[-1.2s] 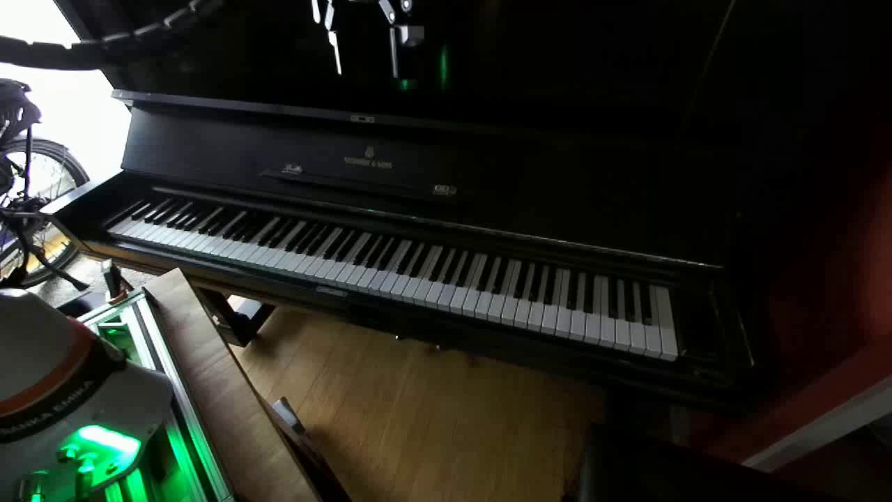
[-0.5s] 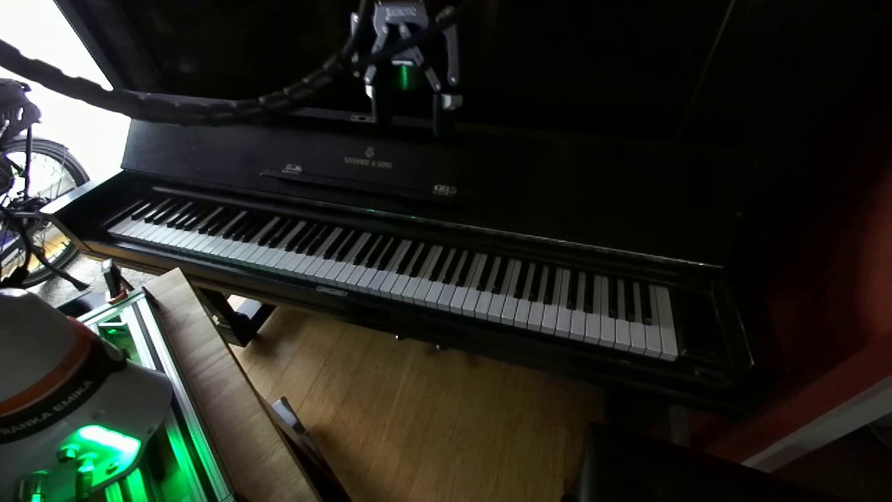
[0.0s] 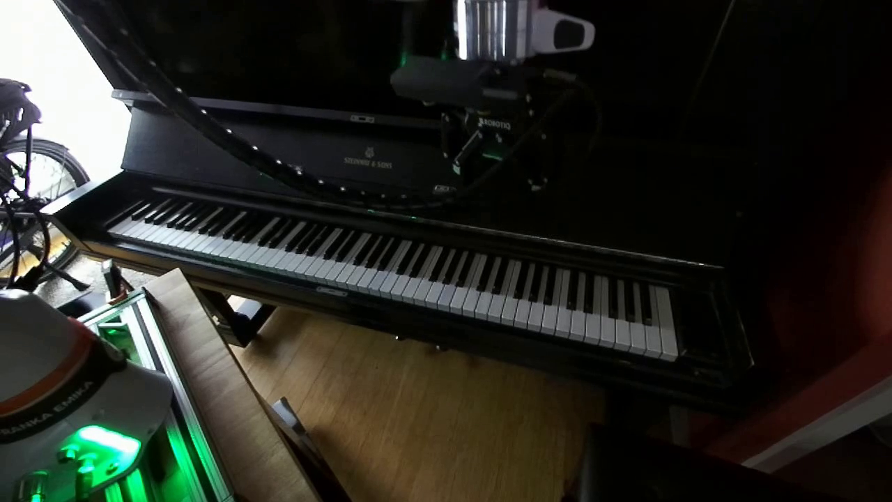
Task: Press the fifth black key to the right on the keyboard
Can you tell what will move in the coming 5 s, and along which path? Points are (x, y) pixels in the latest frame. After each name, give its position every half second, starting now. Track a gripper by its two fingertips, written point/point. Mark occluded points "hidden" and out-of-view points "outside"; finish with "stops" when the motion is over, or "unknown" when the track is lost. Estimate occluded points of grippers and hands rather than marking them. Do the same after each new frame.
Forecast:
gripper: (528, 207)/(470, 192) (538, 231)/(481, 212) (553, 257)/(498, 238) (555, 282)/(531, 275) (554, 285)/(553, 285) (555, 283)/(554, 283) (558, 288)/(557, 287) (568, 296)/(568, 296) stops

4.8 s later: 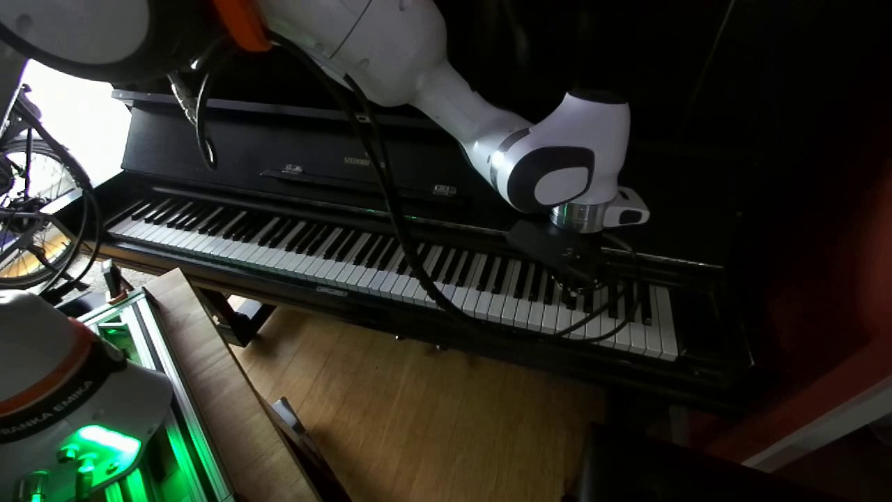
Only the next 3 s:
gripper: (568, 302)/(568, 302) (569, 303)/(568, 303) (575, 300)/(571, 298) (601, 286)/(570, 273) (620, 262)/(566, 248) (623, 240)/(563, 229) (623, 223)/(559, 215)

